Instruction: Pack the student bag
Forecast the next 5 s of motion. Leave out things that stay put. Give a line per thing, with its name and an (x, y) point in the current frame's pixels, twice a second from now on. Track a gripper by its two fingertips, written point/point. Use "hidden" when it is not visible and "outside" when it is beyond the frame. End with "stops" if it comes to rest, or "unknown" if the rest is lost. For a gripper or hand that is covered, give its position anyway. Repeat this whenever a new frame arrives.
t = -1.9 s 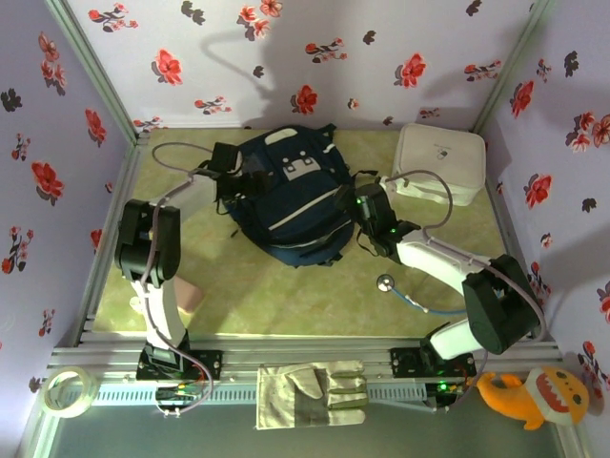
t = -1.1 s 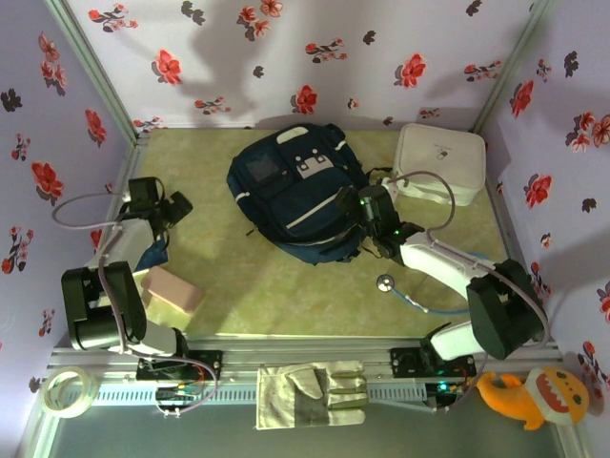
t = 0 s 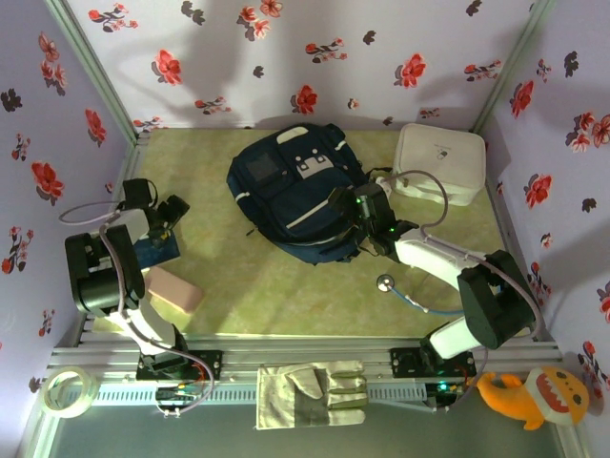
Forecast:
blue book with yellow label: (153, 239) (175, 235) (197, 232) (214, 230) (214, 230) (215, 228) (217, 223) (217, 221) (212, 218) (228, 174) (258, 140)
robot's left gripper: (167, 231)/(184, 210) (224, 225)/(240, 205) (194, 209)/(216, 189) (185, 242)/(206, 225) (188, 244)/(205, 230) (193, 244)/(209, 230) (201, 228)/(212, 216) (208, 225)/(213, 218) (203, 222)/(204, 221) (216, 181)/(218, 180) (249, 151)/(250, 149)
robot's right gripper: (338, 195)/(360, 211) (337, 196)/(359, 211) (286, 196)/(308, 202) (240, 214)/(254, 214) (232, 227)/(238, 226) (234, 227)/(238, 227) (235, 225)/(239, 225) (235, 225)/(238, 225) (234, 222)/(248, 221) (266, 194)/(291, 198) (281, 163)/(290, 182)

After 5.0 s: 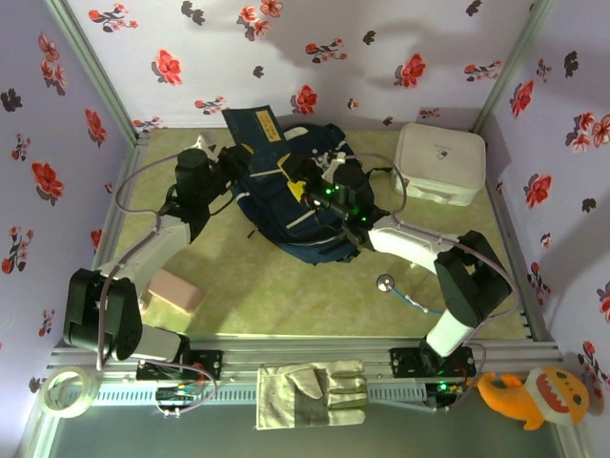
blue book with yellow label: (258, 140) (256, 134) (257, 137) (290, 156) (367, 159) (381, 174) (394, 188) (405, 200) (404, 201) (384, 204) hidden
robot's left gripper: (249, 151)/(250, 149) (251, 145)/(252, 143) (252, 148)/(253, 147) (240, 177)/(258, 162) (272, 180)/(304, 186) (319, 197)/(336, 213) (328, 206)/(337, 219) (332, 211)/(336, 217) (332, 198)/(332, 198) (322, 174)/(322, 174) (318, 167)/(318, 167)
robot's right gripper: (282, 162)/(290, 182) (276, 153)/(276, 173) (272, 154)/(272, 161) (300, 169)/(300, 171) (374, 177)/(376, 179) (411, 207)/(413, 208) (407, 213)/(409, 215) (405, 213)/(407, 215) (405, 214)/(408, 216) (391, 221)/(393, 223) (347, 221)/(349, 222)

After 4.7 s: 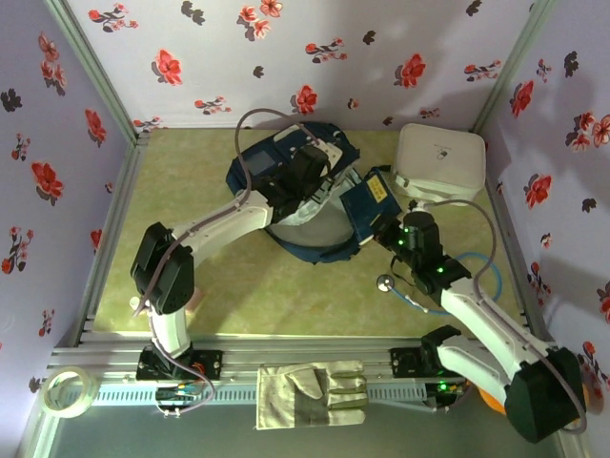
navy blue backpack: (299, 191) (300, 193) (301, 195) (301, 196) (301, 197) (301, 198) (301, 198) (301, 198) (297, 196) (289, 193) (282, 187)
robot's left gripper: (321, 171)/(321, 171) (316, 164)/(316, 164) (314, 165)/(314, 165) (308, 163)/(308, 163) (295, 161)/(315, 166) (239, 176)/(265, 170) (229, 212)/(239, 204) (239, 214)/(247, 206) (245, 210)/(249, 206) (239, 202)/(239, 202) (233, 205)/(233, 205)
robot's right gripper: (376, 220)/(378, 222) (339, 213)/(340, 215) (318, 191)/(320, 194) (310, 186)/(318, 197) (353, 194)/(362, 207) (375, 206)/(391, 221) (359, 221)/(376, 235) (352, 226)/(367, 238) (351, 227)/(363, 237) (343, 215)/(355, 223) (327, 180)/(340, 186)

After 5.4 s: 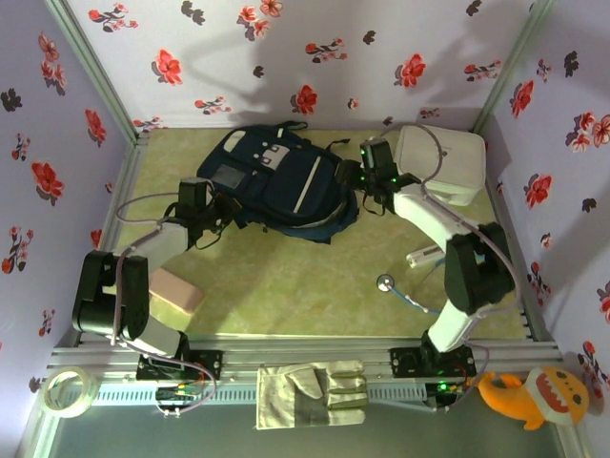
robot's left gripper: (239, 207)/(239, 207) (247, 207)/(247, 207) (250, 205)/(250, 205) (250, 206)/(250, 206) (251, 205)/(251, 205) (250, 206)/(250, 206) (249, 205)/(249, 205) (247, 205)/(247, 205) (248, 207)/(248, 207) (209, 204)/(221, 193) (216, 227)/(226, 211)
robot's right gripper: (342, 172)/(359, 178) (295, 218)/(308, 218) (276, 238)/(288, 236) (275, 222)/(284, 222) (280, 219)/(283, 219) (320, 226)/(324, 226) (311, 229)/(318, 229) (331, 228)/(333, 228) (342, 225)/(342, 225) (285, 233)/(285, 233) (257, 228)/(258, 228)

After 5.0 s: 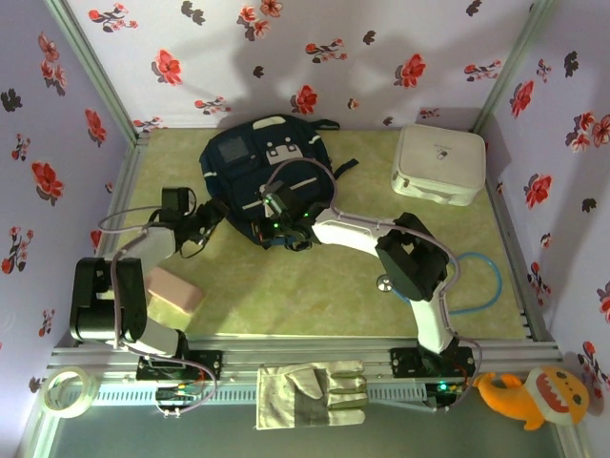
robot's left gripper: (215, 227)/(226, 211) (231, 223)/(238, 210) (237, 217)/(237, 216) (237, 218)/(237, 217) (236, 218)/(236, 218) (236, 218)/(236, 218) (237, 216)/(237, 215) (219, 206)/(228, 198) (213, 221)/(225, 206) (219, 223)/(227, 212) (222, 220)/(223, 218)
robot's right gripper: (257, 228)/(258, 228) (257, 229)/(257, 229) (265, 230)/(265, 230) (304, 229)/(304, 229) (305, 226)/(308, 226) (310, 227)/(310, 227) (319, 225)/(319, 225) (270, 235)/(270, 235) (248, 232)/(248, 232) (245, 233)/(246, 233) (272, 238)/(272, 238)

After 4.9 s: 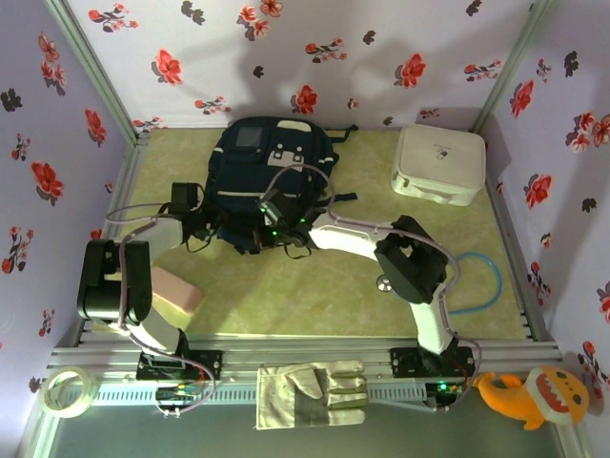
navy blue backpack: (271, 182) (272, 183) (272, 184) (272, 185) (273, 185) (274, 185) (274, 186) (274, 186) (276, 190) (277, 196) (277, 196)
robot's left gripper: (222, 220)/(223, 218) (225, 220)/(225, 220) (227, 217)/(244, 209) (270, 216)/(283, 224) (280, 217)/(286, 225) (281, 218)/(281, 218) (280, 218)/(280, 218) (280, 218)/(280, 218) (279, 219)/(281, 222) (269, 201)/(282, 219) (280, 210)/(288, 229)
robot's right gripper: (260, 237)/(261, 237) (306, 229)/(306, 229) (299, 227)/(299, 227) (299, 222)/(299, 222) (298, 222)/(299, 222) (313, 216)/(313, 216) (324, 200)/(325, 200) (327, 194)/(328, 194) (336, 192)/(346, 194) (350, 195)/(372, 200) (352, 199)/(375, 206)

